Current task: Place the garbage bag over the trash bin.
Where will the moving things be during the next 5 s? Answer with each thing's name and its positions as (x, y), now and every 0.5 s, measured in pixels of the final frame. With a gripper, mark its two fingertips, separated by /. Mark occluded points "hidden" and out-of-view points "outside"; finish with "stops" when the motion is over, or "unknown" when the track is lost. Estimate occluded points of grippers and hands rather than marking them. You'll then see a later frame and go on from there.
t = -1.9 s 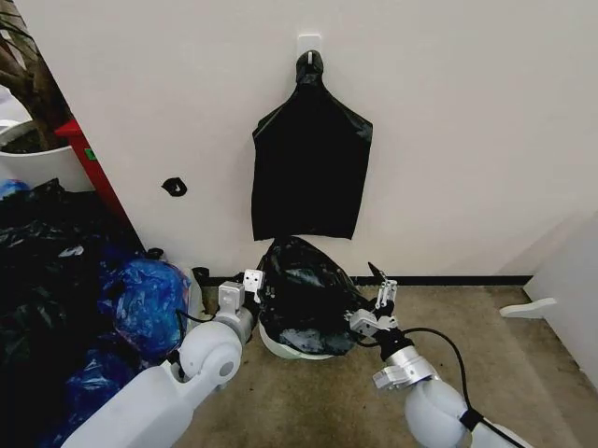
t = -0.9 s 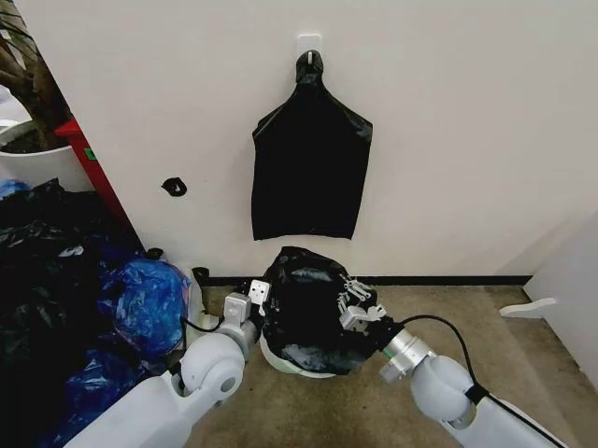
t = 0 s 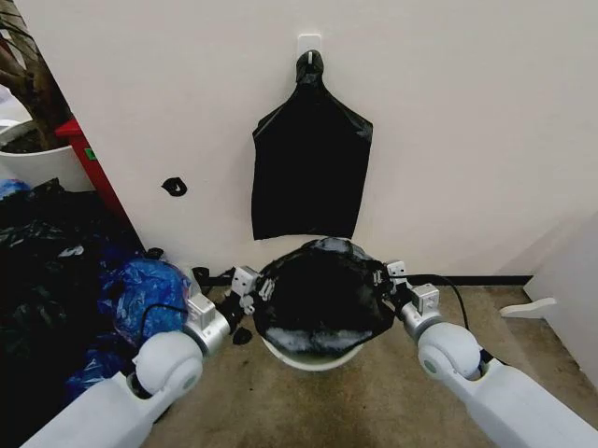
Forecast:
black garbage bag: (322, 297) (317, 278) (310, 279) (301, 282) (304, 280) (306, 280) (307, 283) (306, 286) (304, 288) (301, 290) (318, 295)
white trash bin: (312, 316) (309, 289) (304, 287) (297, 287) (300, 286) (302, 286) (305, 286) (305, 286) (303, 287) (301, 288) (317, 296)
robot's left gripper: (280, 272)/(281, 273) (272, 242)/(274, 243) (264, 248)/(266, 248) (256, 253)/(257, 253) (258, 248)/(260, 248) (261, 249)/(262, 249) (259, 245)/(261, 245) (272, 260)/(273, 260) (264, 254)/(266, 254) (257, 256)/(259, 256) (282, 258)/(283, 259)
robot's right gripper: (368, 256)/(367, 256) (363, 267)/(359, 269) (395, 264)/(371, 273) (367, 256)/(334, 265) (335, 301)/(307, 322) (322, 308)/(313, 316) (307, 324)/(307, 324) (325, 329)/(324, 329) (343, 330)/(339, 338) (360, 322)/(350, 354) (328, 279)/(323, 282)

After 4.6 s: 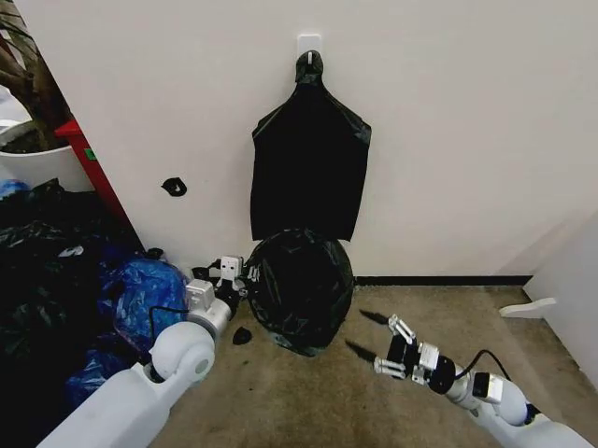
black garbage bag: (301, 290) (322, 297) (344, 303) (344, 312) (345, 312) (349, 312) (351, 313) (352, 316) (354, 319) (350, 322) (349, 321)
white trash bin: (301, 288) (321, 297) (342, 306) (343, 313) (344, 313) (348, 313) (349, 314) (350, 317) (352, 320) stops
robot's left gripper: (258, 256)/(259, 256) (289, 260)/(291, 260) (302, 265)/(304, 266) (302, 269)/(304, 270) (305, 269)/(307, 270) stops
robot's right gripper: (360, 312)/(350, 340) (329, 279)/(327, 280) (350, 281)/(350, 281) (353, 284)/(353, 284) (336, 311)/(335, 311) (330, 300)/(329, 300) (341, 299)/(341, 299) (338, 280)/(338, 280) (350, 274)/(349, 274) (326, 286)/(326, 286) (336, 315)/(336, 315)

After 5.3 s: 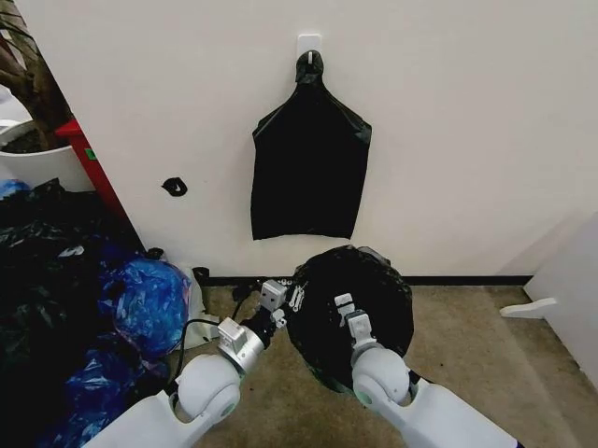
black garbage bag: (349, 317) (333, 301) (311, 296) (309, 307) (308, 306) (306, 298) (307, 295) (300, 291) (295, 282) stops
white trash bin: (349, 317) (332, 302) (311, 295) (309, 303) (308, 302) (306, 296) (307, 293) (301, 290) (297, 284) stops
robot's left gripper: (306, 268)/(307, 268) (287, 255)/(289, 255) (273, 254)/(274, 254) (273, 257)/(274, 258) (280, 264)/(281, 266) (265, 255)/(266, 255) (267, 273)/(268, 272) (252, 269)/(253, 268) (250, 265)/(251, 264) (251, 265)/(252, 264) (247, 253)/(248, 252)
robot's right gripper: (333, 294)/(333, 294) (320, 260)/(301, 272) (353, 216)/(308, 245) (377, 220)/(350, 254) (378, 234)/(354, 265) (399, 213)/(365, 234) (345, 262)/(319, 301) (344, 284)/(322, 324) (357, 284)/(331, 313) (368, 276)/(343, 301) (354, 285)/(325, 315)

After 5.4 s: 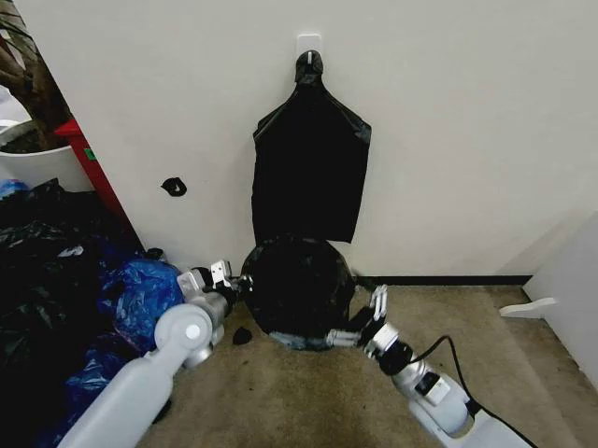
black garbage bag: (299, 292) (307, 323) (311, 342) (309, 342) (309, 340) (310, 339) (309, 336) (308, 333) stops
white trash bin: (299, 293) (307, 323) (311, 342) (309, 342) (309, 341) (310, 341) (310, 339) stops
robot's left gripper: (252, 276)/(253, 275) (264, 301)/(265, 301) (262, 317)/(269, 316) (240, 321)/(265, 318) (244, 328)/(276, 322) (247, 323)/(278, 317) (248, 326)/(278, 319) (243, 321)/(274, 316) (248, 307)/(279, 301) (239, 281)/(272, 279) (229, 286)/(262, 295)
robot's right gripper: (351, 265)/(316, 298) (358, 260)/(321, 291) (357, 260)/(320, 290) (359, 258)/(322, 288) (357, 283)/(322, 304) (353, 313)/(318, 325) (341, 332)/(305, 345) (342, 335)/(307, 347) (344, 334)/(310, 346) (346, 316)/(310, 328) (357, 291)/(315, 302)

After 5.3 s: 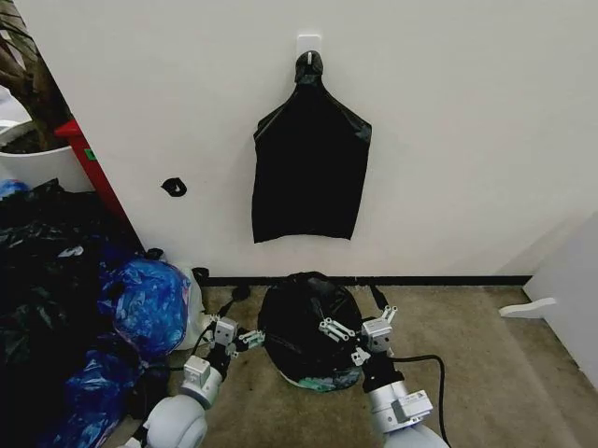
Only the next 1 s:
robot's left gripper: (232, 303)/(264, 314) (227, 264)/(264, 271) (176, 242)/(220, 240)
robot's right gripper: (365, 282)/(322, 292) (389, 264)/(344, 271) (462, 256)/(410, 256)

